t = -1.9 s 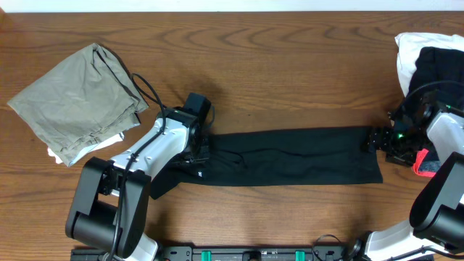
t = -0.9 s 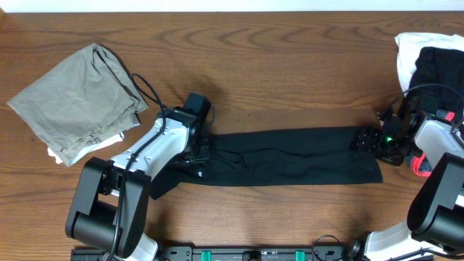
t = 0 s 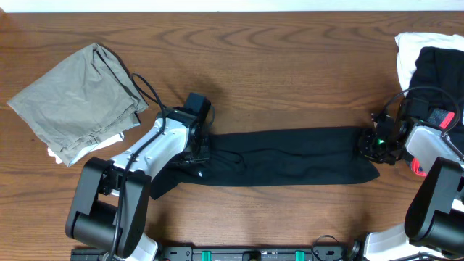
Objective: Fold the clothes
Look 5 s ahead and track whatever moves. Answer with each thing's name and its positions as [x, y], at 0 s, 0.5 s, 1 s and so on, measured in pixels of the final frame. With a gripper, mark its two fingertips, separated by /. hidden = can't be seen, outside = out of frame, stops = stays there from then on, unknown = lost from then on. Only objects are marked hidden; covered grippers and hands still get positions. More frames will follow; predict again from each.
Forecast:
black t-shirt: [271, 157] [283, 155] [298, 153] [284, 154] [272, 155] stops
robot's left gripper: [189, 160]/[200, 159] [184, 153]/[199, 152] [182, 145]/[200, 143] [182, 145]/[200, 143] [182, 145]/[200, 143] [182, 146]/[200, 144] [182, 154]/[206, 148] [185, 155]/[203, 149] [190, 154]/[208, 148] [190, 159]/[208, 152] [193, 156]/[210, 149]
robot's right gripper: [356, 151]/[360, 152] [383, 139]/[383, 139] [398, 137]/[398, 137] [345, 131]/[345, 131] [300, 137]/[311, 136] [305, 140]/[320, 138] [322, 135]/[337, 135] [319, 146]/[333, 146] [318, 147]/[332, 148] stops

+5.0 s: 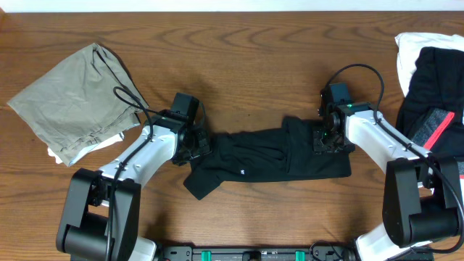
black t-shirt: [272, 154] [272, 154] [264, 151] [260, 149] [257, 149] [261, 149] [261, 149] [262, 149] [263, 149] [257, 150] [226, 149]
robot's left gripper: [193, 156]/[210, 149] [201, 151]/[202, 151] [180, 146]/[181, 145] [175, 136]/[176, 136] [167, 141]/[167, 140] [162, 147]/[178, 135] [179, 153]/[197, 138] [187, 152]/[205, 138] [195, 151]/[202, 146] [190, 154]/[191, 154] [151, 146]/[151, 145]
robot's right gripper: [317, 149]/[333, 149] [317, 149]/[333, 149] [316, 150]/[332, 150] [315, 150]/[331, 151] [313, 151]/[329, 151] [314, 151]/[330, 151] [314, 151]/[330, 151] [314, 151]/[330, 151] [314, 151]/[330, 152] [314, 154]/[332, 154] [330, 125]/[355, 127]

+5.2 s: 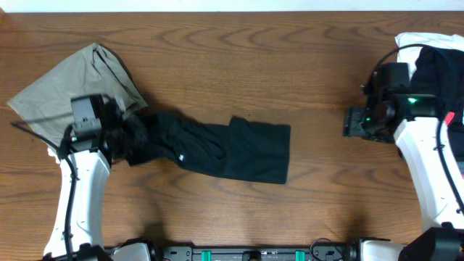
black t-shirt: [213, 148] [233, 150] [249, 152] stops
robot's left gripper: [145, 132]/[146, 131] [210, 127]/[211, 127] [255, 140]/[257, 141] [272, 131]/[284, 135] [234, 125]/[244, 125] [204, 134]/[215, 132] [203, 140]/[214, 137] stops
robot's right gripper: [347, 126]/[372, 131] [359, 127]/[384, 134] [358, 129]/[384, 136] [357, 129]/[382, 135] [336, 130]/[360, 133] [290, 151]/[311, 147] [279, 159]/[296, 157] [283, 156]/[284, 156] [276, 137]/[276, 137] [293, 125]/[294, 125] [298, 142]/[302, 142]

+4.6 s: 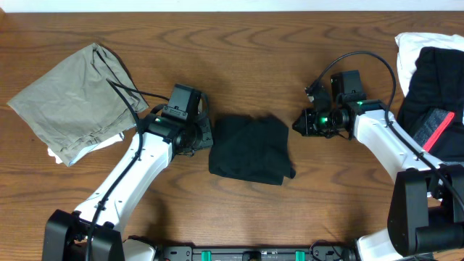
robot's right gripper: [296, 127]/[298, 127] [295, 145]/[300, 145] [289, 160]/[296, 160] [284, 163]/[294, 161] [285, 168]/[295, 167] [278, 159]/[289, 159] [280, 152]/[293, 153] [275, 152]/[284, 153] [274, 151]/[279, 152] [279, 147]/[284, 148] [276, 150]/[279, 151]

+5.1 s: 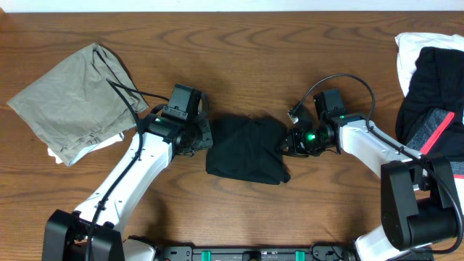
black t-shirt: [247, 149] [249, 148] [251, 148] [252, 148] [252, 149] [250, 149] [250, 151] [251, 152] [249, 155] [251, 159] [252, 161]
robot's left gripper: [201, 139]/[213, 137] [201, 139]/[213, 137] [213, 133]/[225, 131] [232, 128]/[245, 128] [235, 127]/[248, 126] [234, 128]/[247, 128] [232, 132]/[245, 132] [230, 136]/[243, 135] [228, 162]/[236, 160] [232, 164]/[242, 162] [216, 151]/[232, 149]
robot's right gripper: [277, 151]/[277, 151] [284, 129]/[284, 129] [290, 135]/[290, 135] [293, 141]/[295, 141] [268, 132]/[268, 132] [253, 145]/[253, 145] [251, 164]/[251, 164] [260, 174]/[260, 174] [269, 156]/[270, 156] [280, 151]/[287, 150] [277, 165]/[283, 165]

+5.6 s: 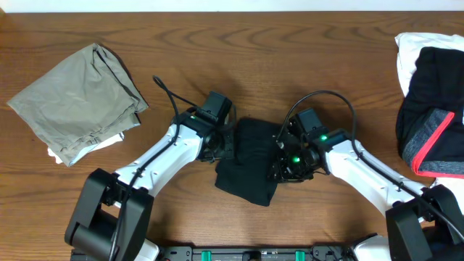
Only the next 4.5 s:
black t-shirt: [251, 161] [253, 163] [268, 166] [273, 166] [273, 166] [274, 166] [274, 166] [275, 166] [234, 145] [189, 117]
robot's left gripper: [221, 154]/[237, 153] [226, 152]/[239, 152] [227, 150]/[241, 150] [239, 158]/[253, 158] [240, 163]/[259, 162] [241, 160]/[265, 161] [252, 168]/[270, 167] [259, 170]/[260, 170] [211, 150]/[213, 150] [152, 99]/[153, 98]
robot's right gripper: [267, 180]/[274, 180] [269, 181]/[269, 181] [295, 183]/[295, 183] [302, 183]/[302, 183] [301, 182]/[301, 182] [300, 182]/[301, 182] [300, 182]/[301, 182] [300, 182]/[302, 182] [317, 145]/[325, 146] [328, 148]/[336, 148]

